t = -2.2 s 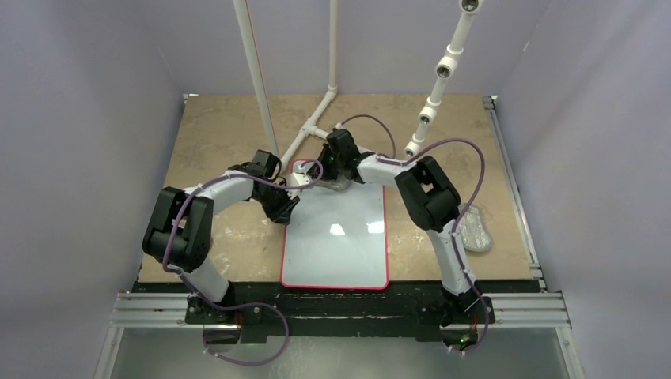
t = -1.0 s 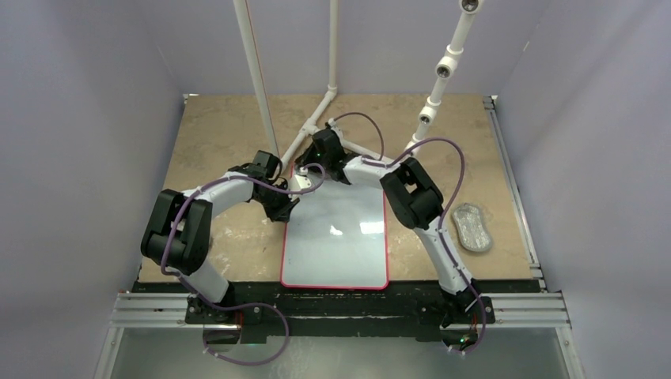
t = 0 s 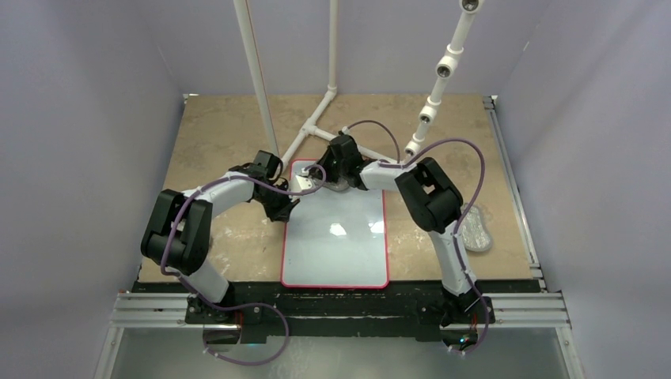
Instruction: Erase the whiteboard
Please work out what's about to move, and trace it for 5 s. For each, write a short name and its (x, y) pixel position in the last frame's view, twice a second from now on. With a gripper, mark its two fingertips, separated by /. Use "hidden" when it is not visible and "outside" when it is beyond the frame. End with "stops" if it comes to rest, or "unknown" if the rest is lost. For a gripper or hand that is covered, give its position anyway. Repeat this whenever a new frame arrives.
grey sponge eraser: (330, 182) (315, 174) (333, 170) (346, 183) (329, 179) (357, 182) (375, 195) (384, 220) (393, 220) (393, 207) (391, 204)
robot's right gripper: (312, 173)/(312, 173) (299, 170)/(299, 170) (318, 162)/(318, 162) (316, 173)/(316, 173) (317, 169)/(317, 169) (355, 172)/(355, 172) (351, 172)/(351, 172) (355, 200)/(355, 200) (382, 211)/(382, 211) (376, 198)/(376, 198) (380, 190)/(380, 190)

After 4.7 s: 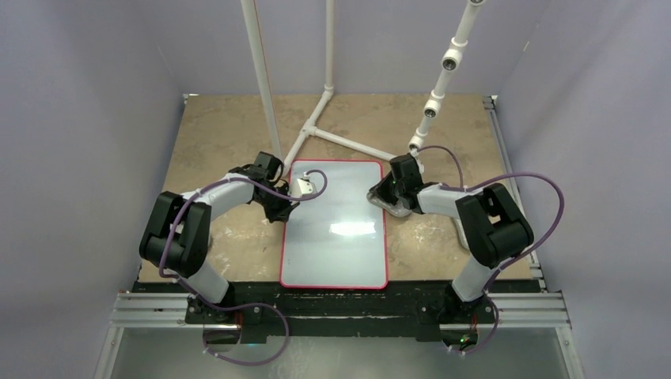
grey sponge eraser: (390, 203) (391, 205) (352, 211) (337, 205) (350, 228) (324, 221) (336, 229) (336, 251) (308, 260) (309, 267) (328, 278)
robot's right gripper: (374, 190)/(374, 190) (372, 192)/(372, 192) (341, 206)/(341, 206) (326, 200)/(326, 200) (337, 222)/(337, 222) (299, 231)/(299, 231) (299, 226)/(299, 226) (326, 257)/(326, 257) (311, 274)/(311, 274) (287, 272)/(287, 272) (302, 281)/(302, 281)

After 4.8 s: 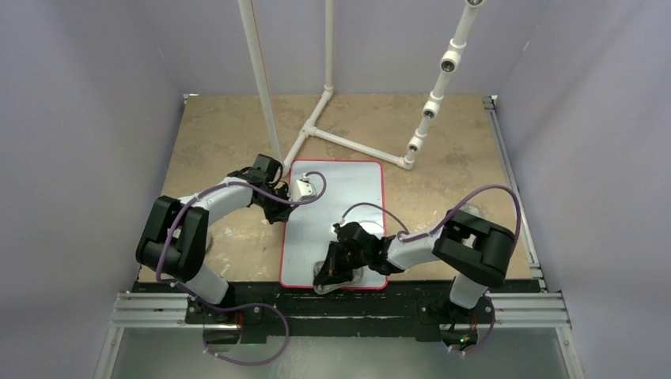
grey sponge eraser: (338, 278) (308, 278) (318, 266) (318, 268) (328, 272) (323, 276) (301, 276) (299, 271) (371, 286) (366, 240) (380, 224)
robot's right gripper: (316, 283)/(316, 283) (291, 280)/(291, 280) (297, 263)/(297, 263) (313, 262)/(313, 262) (285, 262)/(285, 262) (286, 270)/(286, 270) (305, 279)/(305, 279) (279, 271)/(279, 271) (352, 284)/(352, 284) (347, 231)/(347, 231) (367, 204)/(367, 204)

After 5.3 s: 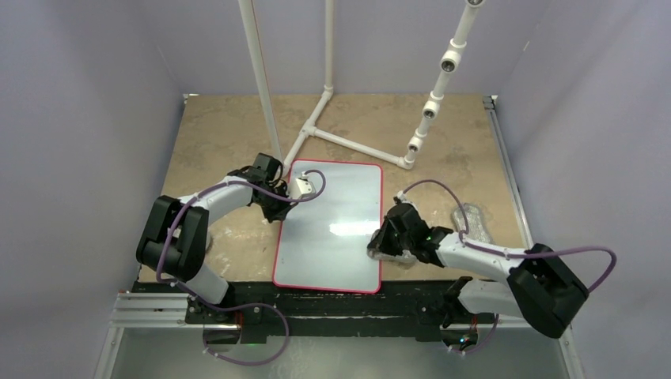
grey sponge eraser: (392, 252) (383, 248) (376, 203) (390, 195) (413, 204) (418, 203) stops
robot's left gripper: (283, 218)/(284, 219) (283, 218)/(284, 219) (283, 218)/(284, 219) (275, 216)/(279, 224) (257, 178)/(274, 204) (255, 190)/(270, 209) (263, 224)/(268, 233) (279, 223)/(280, 224) (282, 220)/(282, 221) stops
robot's right gripper: (370, 245)/(370, 245) (360, 270)/(360, 270) (362, 193)/(362, 193) (364, 188)/(364, 188) (397, 196)/(397, 196) (382, 187)/(408, 193) (372, 223)/(400, 228) (364, 221)/(390, 227) (356, 216)/(380, 224) (353, 213)/(377, 223) (355, 207)/(378, 219)

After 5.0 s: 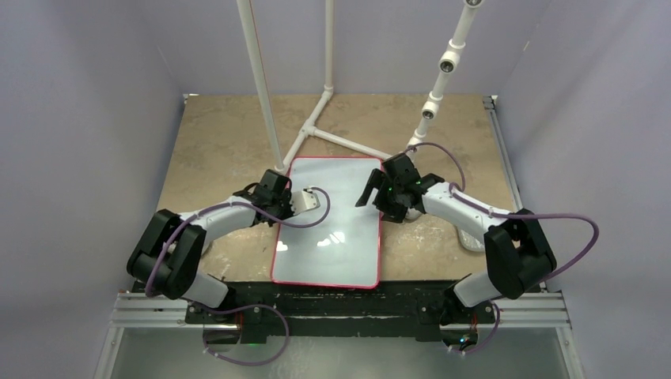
red-framed whiteboard: (330, 221) (337, 215) (342, 216) (342, 215) (339, 207) (342, 206) (345, 200) (344, 195) (336, 207) (320, 229) (321, 231)
robot's left gripper: (282, 215)/(282, 216) (287, 212)/(287, 213) (293, 208)/(294, 209) (294, 207)/(294, 208) (295, 219)/(295, 219) (296, 223)/(297, 227) (260, 155)/(278, 181) (240, 151)/(266, 172) (212, 138)/(245, 153) stops
robot's right gripper: (356, 204)/(379, 217) (363, 191)/(385, 204) (368, 199)/(390, 210) (371, 192)/(383, 198) (371, 182)/(375, 184) (367, 180)/(367, 180) (363, 156)/(363, 156) (341, 150)/(341, 150) (327, 188)/(327, 188) (300, 222)/(300, 222) (301, 256)/(301, 256)

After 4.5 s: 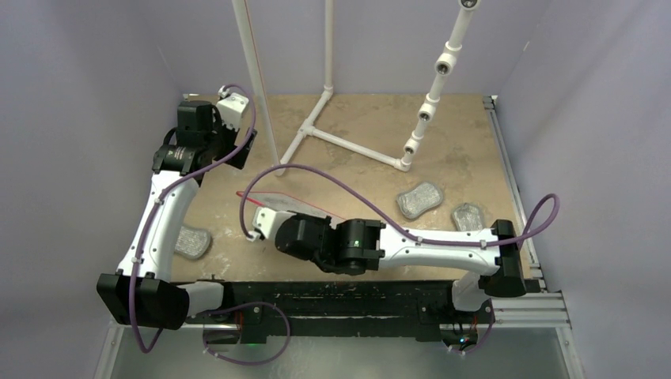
grey sponge eraser: (419, 200) (419, 200) (419, 200) (421, 200) (421, 200) (421, 200) (421, 200) hidden hidden (385, 176) (336, 175)
robot's left gripper: (212, 137)/(245, 152) (213, 140)/(246, 155) (218, 143)/(249, 158) (224, 153)/(254, 168) (227, 155)/(256, 171) (230, 162)/(258, 178) (229, 164)/(257, 181) (230, 169)/(258, 185) (231, 169)/(257, 186) (237, 170)/(261, 188) (259, 168)/(276, 199)
robot's right gripper: (305, 217)/(305, 217) (298, 254)/(298, 254) (308, 259)/(308, 259) (307, 263)/(307, 262) (316, 278)/(320, 256) (301, 234)/(326, 210) (380, 204)/(407, 207) (400, 197)/(416, 199) (395, 202)/(407, 203) (401, 202)/(401, 202) (337, 176)/(337, 176)

